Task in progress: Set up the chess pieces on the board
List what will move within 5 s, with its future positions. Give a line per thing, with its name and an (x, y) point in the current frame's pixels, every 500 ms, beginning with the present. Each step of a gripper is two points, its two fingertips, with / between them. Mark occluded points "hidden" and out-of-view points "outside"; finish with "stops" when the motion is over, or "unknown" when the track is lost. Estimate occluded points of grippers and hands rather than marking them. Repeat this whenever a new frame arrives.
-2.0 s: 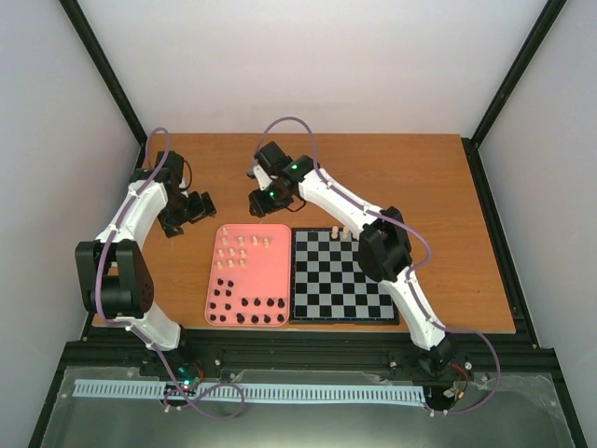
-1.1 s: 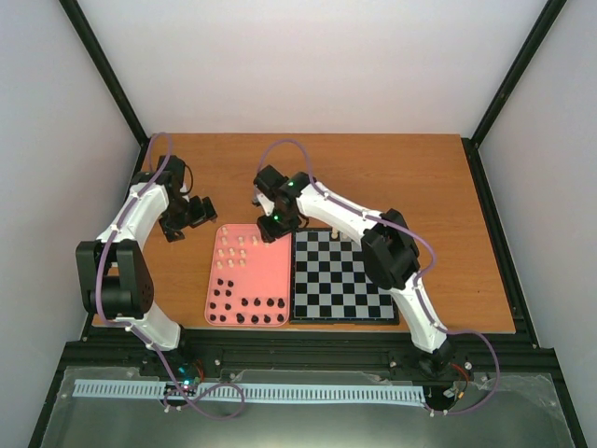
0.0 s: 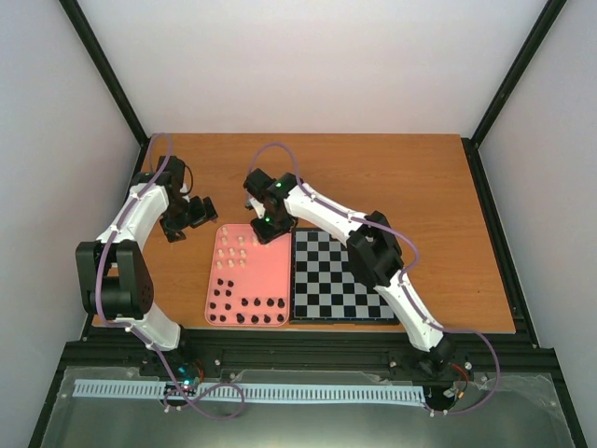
robot's right gripper: (261, 243)/(270, 238) (261, 244)/(270, 239) (263, 244)/(269, 241) (267, 240)/(269, 239) (301, 221)/(304, 220) (321, 229)/(324, 228) (322, 230)/(324, 229) (322, 232)/(325, 231) (316, 233)/(326, 229) (279, 208)/(293, 203) (249, 244)/(261, 237)

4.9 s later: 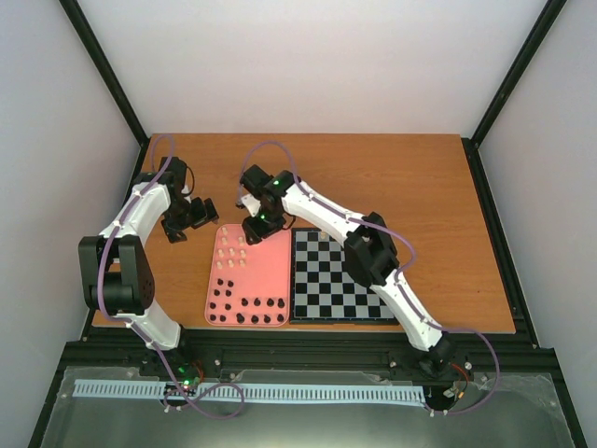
white chess knight: hidden (255, 240) (255, 239) (256, 238) (297, 222) (312, 227) stops
robot's right gripper: (249, 243)/(261, 236) (249, 242)/(259, 236) (251, 240)/(258, 237) (253, 238)/(256, 236) (287, 211)/(290, 210) (308, 225)/(311, 224) (309, 227)/(312, 226) (308, 229)/(312, 228) (304, 229)/(314, 224) (268, 205)/(281, 198) (237, 240)/(248, 233)

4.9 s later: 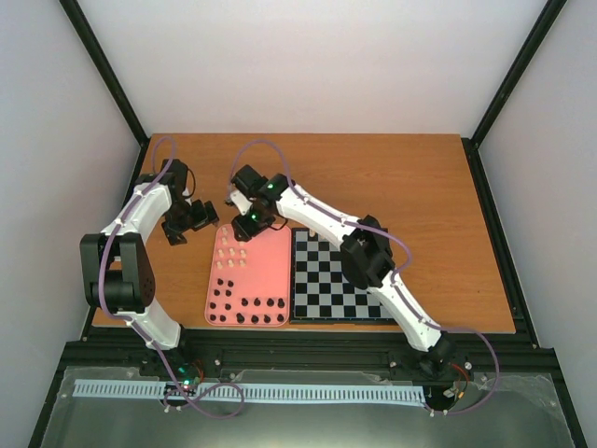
robot's right gripper: (237, 239)/(248, 231) (235, 240)/(245, 234) (234, 242)/(244, 237) (238, 242)/(243, 239) (243, 237)/(248, 235) (287, 216)/(291, 214) (289, 221)/(295, 218) (254, 216)/(265, 209) (239, 244)/(250, 236) (241, 243)/(250, 237) (243, 242)/(249, 238)

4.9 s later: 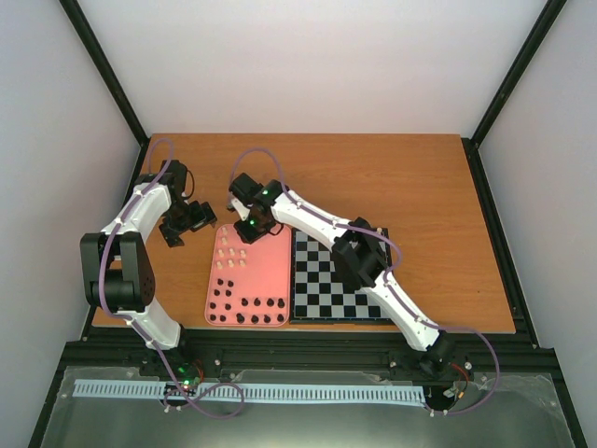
robot's right gripper: (243, 241)/(249, 238) (245, 242)/(248, 240) (259, 223)/(262, 222) (297, 221)/(300, 220) (300, 229)/(303, 228) (300, 232)/(303, 231) (299, 234)/(302, 232) (293, 232)/(301, 227) (258, 220)/(270, 212) (239, 249)/(250, 241) (238, 254)/(248, 247)

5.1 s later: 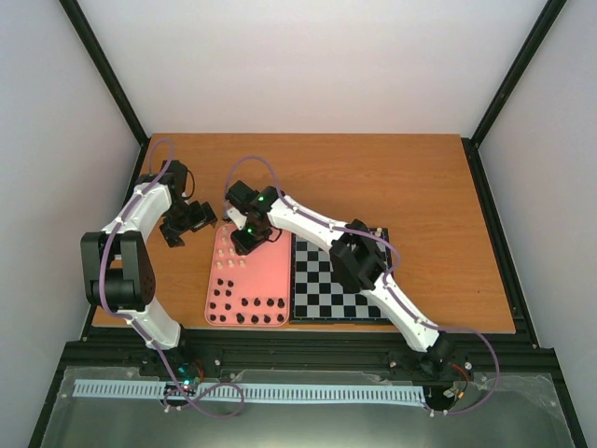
white chess pawn: (243, 252) (243, 252) hidden hidden (372, 243) (379, 244) (380, 244) (381, 245) (381, 245) (381, 245) hidden
robot's right gripper: (238, 254)/(247, 248) (240, 253)/(245, 249) (243, 249)/(246, 247) (284, 207)/(287, 206) (370, 237)/(373, 237) (378, 239)/(382, 239) (378, 240)/(381, 240) (378, 241)/(383, 242) (375, 238)/(388, 241) (294, 217)/(310, 213) (242, 255)/(254, 245)

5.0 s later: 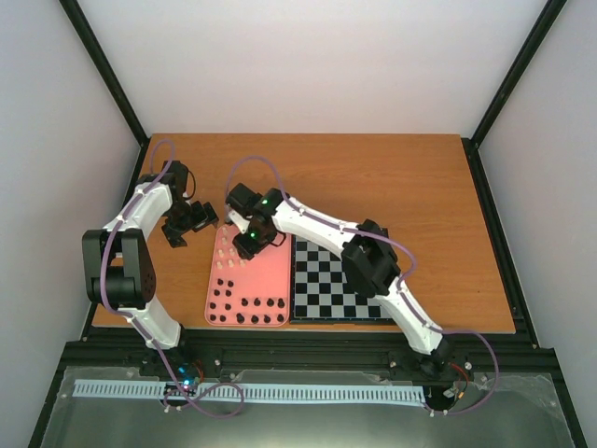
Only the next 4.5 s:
robot's right gripper: (241, 257)/(253, 248) (239, 268)/(249, 258) (240, 265)/(246, 260) (244, 263)/(245, 262) (281, 230)/(283, 229) (356, 250)/(359, 249) (367, 246)/(369, 246) stops

